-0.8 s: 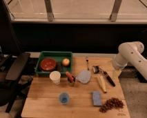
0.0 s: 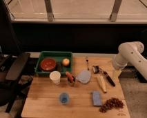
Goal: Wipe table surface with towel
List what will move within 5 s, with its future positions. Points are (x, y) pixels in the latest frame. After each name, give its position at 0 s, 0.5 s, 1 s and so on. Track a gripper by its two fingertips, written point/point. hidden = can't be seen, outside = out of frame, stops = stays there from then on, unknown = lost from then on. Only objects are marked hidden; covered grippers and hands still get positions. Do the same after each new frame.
light blue-gray towel: (84, 77) (84, 77) (84, 77) (84, 77) (84, 77) (84, 77) (84, 77) (84, 77) (83, 77) (82, 79) (88, 80)
robot's right gripper: (113, 79)/(108, 64) (113, 79)/(108, 64) (113, 79)/(108, 64) (111, 77)/(104, 62) (98, 75)/(90, 62) (91, 76)/(81, 64) (90, 77)/(81, 64) (87, 81)/(79, 70) (86, 84)/(79, 73) (84, 82)/(82, 78) (88, 84)/(88, 83)

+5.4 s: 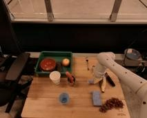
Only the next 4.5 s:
light blue-gray towel: (92, 81) (86, 78) (80, 81) (85, 86) (87, 81) (80, 80) (78, 84) (83, 82) (85, 80) (78, 82)
robot's right gripper: (93, 83)/(93, 82) (89, 78)/(88, 78) (81, 81)/(81, 80) (86, 88)/(85, 87) (88, 83)/(88, 82) (81, 80)/(80, 79) (79, 87)/(79, 86) (88, 85)/(88, 84) (87, 81)/(86, 80) (78, 84)/(78, 83)

